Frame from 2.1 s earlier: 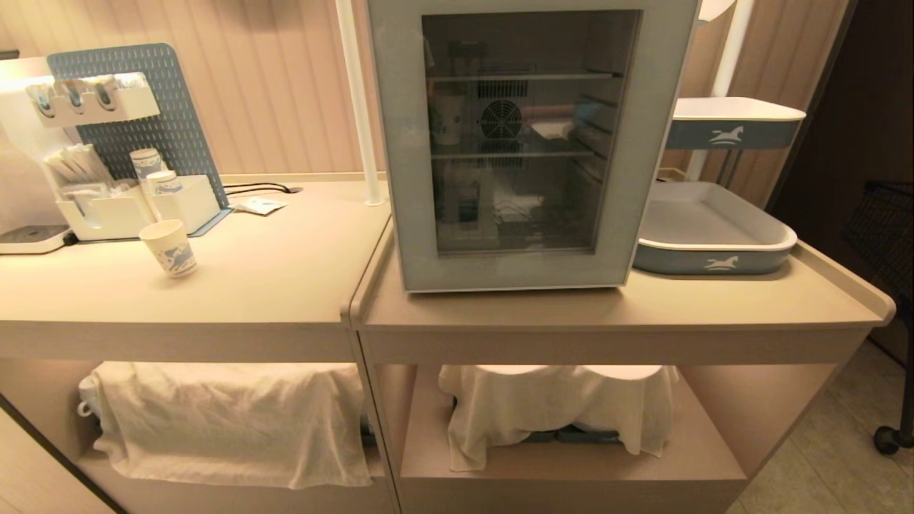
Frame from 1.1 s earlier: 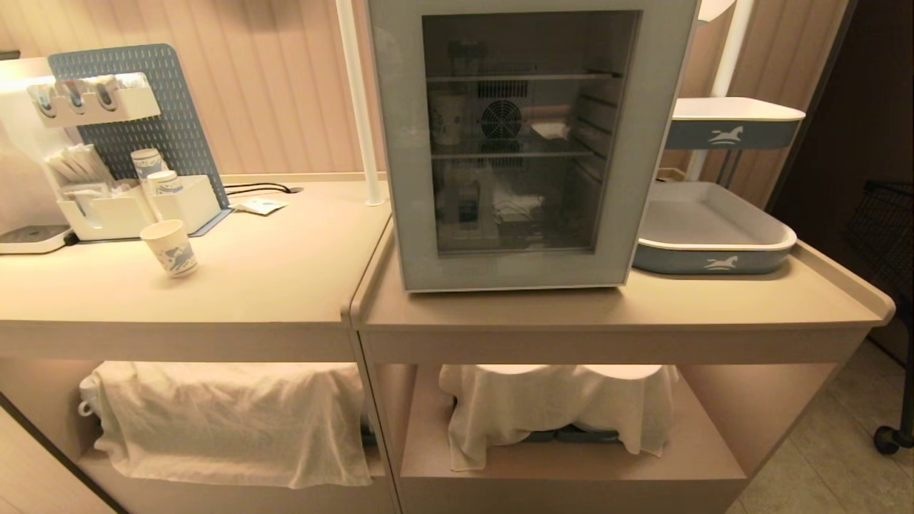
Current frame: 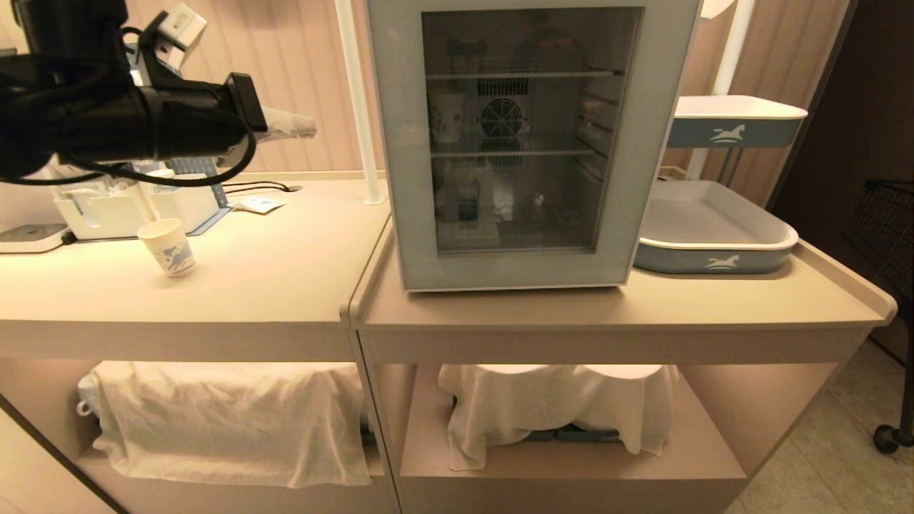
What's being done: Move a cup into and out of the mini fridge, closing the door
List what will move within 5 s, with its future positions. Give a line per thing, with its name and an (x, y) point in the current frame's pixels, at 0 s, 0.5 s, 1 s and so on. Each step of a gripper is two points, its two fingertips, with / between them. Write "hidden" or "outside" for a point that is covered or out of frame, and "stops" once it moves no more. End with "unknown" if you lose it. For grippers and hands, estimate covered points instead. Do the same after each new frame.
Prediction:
robot's left gripper: (307, 120)/(309, 119) (346, 164)/(365, 152) (367, 160)/(397, 148) (368, 161)/(403, 159) (363, 155)/(402, 163) (371, 143)/(410, 153) (387, 134)/(427, 141) (390, 133)/(432, 139) (395, 137)/(438, 143) (394, 135)/(438, 139) (391, 143)/(435, 139)

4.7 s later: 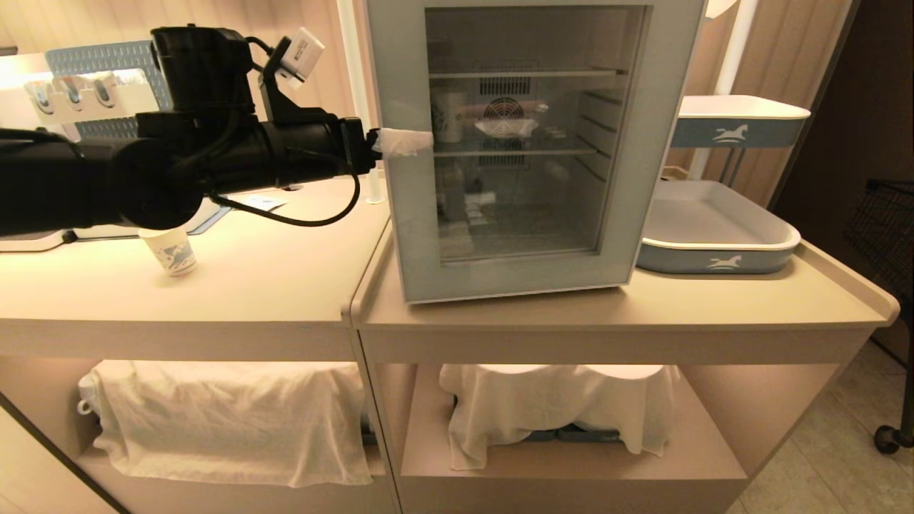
mini fridge glass door: (528, 140) (532, 148) (541, 158) (542, 158) (543, 158) (543, 158) (548, 161) (671, 191) (770, 197) (786, 178) (784, 167)
robot's left gripper: (396, 137)/(440, 135) (384, 153)/(428, 149) (340, 183)/(379, 183) (293, 178)/(336, 177) (304, 169)/(334, 172) (355, 140)/(357, 140) (416, 159)/(418, 159) (512, 132)/(516, 133) (448, 154)/(452, 155) (273, 209)/(276, 209) (112, 480)/(116, 482)

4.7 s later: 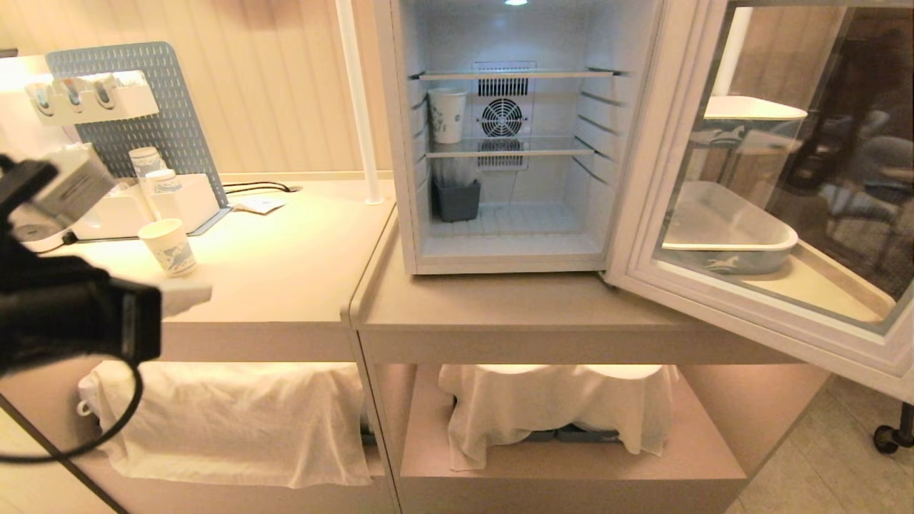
white paper cup with blue print: (170, 248) (170, 248) (170, 248) (170, 248) (170, 248) (176, 248) (209, 248) (241, 248) (282, 247) (334, 246) (385, 245)
mini fridge glass door: (785, 170) (783, 165) (780, 161) (778, 157) (779, 158) (784, 158) (808, 157) (832, 155) (855, 161) (877, 187) (892, 226)
robot's left gripper: (205, 284)/(208, 285) outside outside stops

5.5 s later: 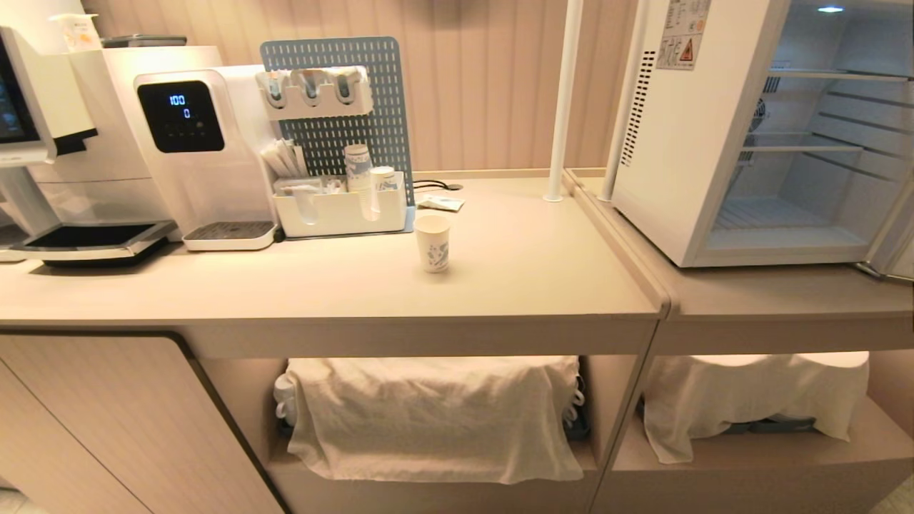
white paper cup with blue print: (433, 244) (485, 243) (538, 241) (572, 241) (606, 240) (631, 265) (637, 271) stops
robot's right gripper: outside outside outside outside outside outside outside outside (761, 340)/(763, 340) (656, 292)/(671, 292) (624, 318)/(662, 317)

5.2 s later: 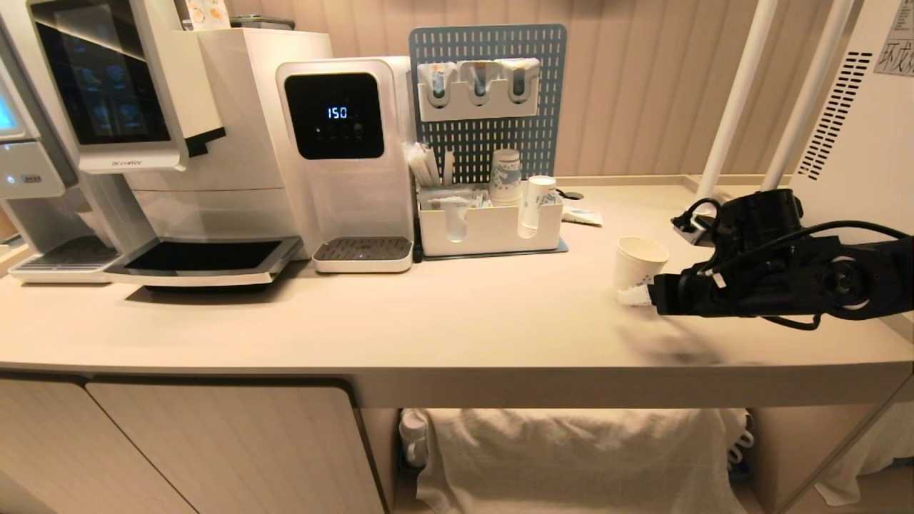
white paper cup with blue print: (637, 271) (637, 271) (637, 271) (639, 268) (668, 247) (840, 293) hidden hidden hidden hidden hidden
robot's right gripper: (615, 302)/(657, 301) (603, 292)/(649, 280) (599, 282)/(647, 262) (610, 278)/(641, 267) (643, 253)/(668, 246) (821, 257)/(863, 254) (906, 503)/outside outside stops

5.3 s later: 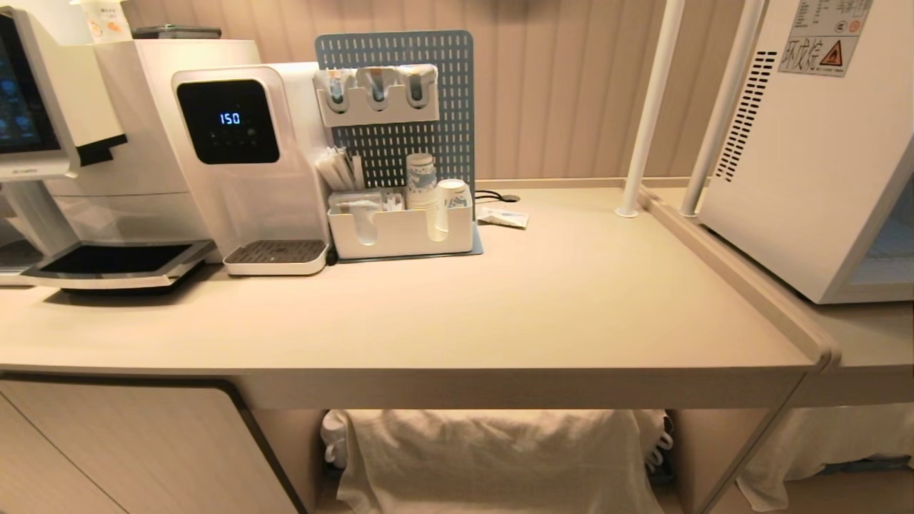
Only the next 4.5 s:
white paper cup with blue print: hidden hidden hidden hidden hidden hidden hidden (734, 166) (720, 151) (711, 142)
mini fridge glass door: hidden hidden hidden (897, 274) (880, 234) (872, 215) stops
robot's right gripper: outside outside outside outside outside outside outside (738, 196)/(773, 210) (685, 144)/(717, 148) (678, 134)/(708, 135)

